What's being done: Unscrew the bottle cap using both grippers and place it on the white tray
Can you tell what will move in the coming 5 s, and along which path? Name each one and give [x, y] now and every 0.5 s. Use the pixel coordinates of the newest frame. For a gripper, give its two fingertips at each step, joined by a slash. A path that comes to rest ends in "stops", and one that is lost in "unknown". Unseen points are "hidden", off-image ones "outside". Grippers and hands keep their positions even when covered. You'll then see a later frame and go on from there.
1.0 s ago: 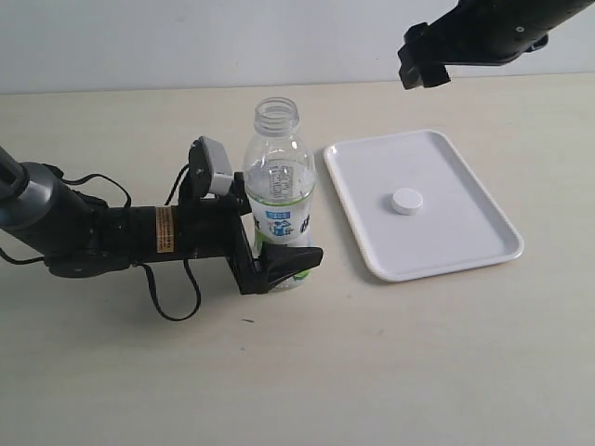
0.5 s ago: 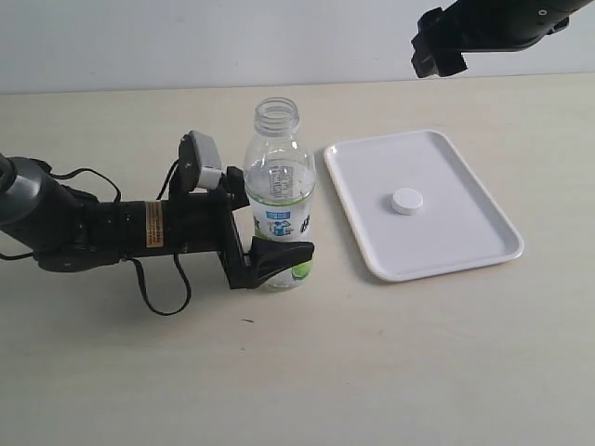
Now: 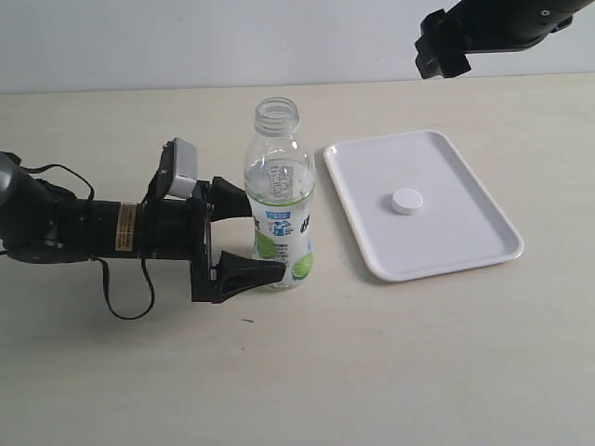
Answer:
robot's left gripper: [281, 206]/[291, 270] [200, 187]/[207, 229] [186, 179]/[199, 197] [187, 167]/[191, 170] [182, 157]/[182, 157] [55, 101]/[55, 101] outside outside outside stops
robot's right gripper: [417, 77]/[487, 46] [423, 87]/[492, 55] [423, 89]/[493, 56] [480, 89]/[483, 88] [520, 111]/[520, 111] [573, 178]/[573, 178] outside outside outside outside outside

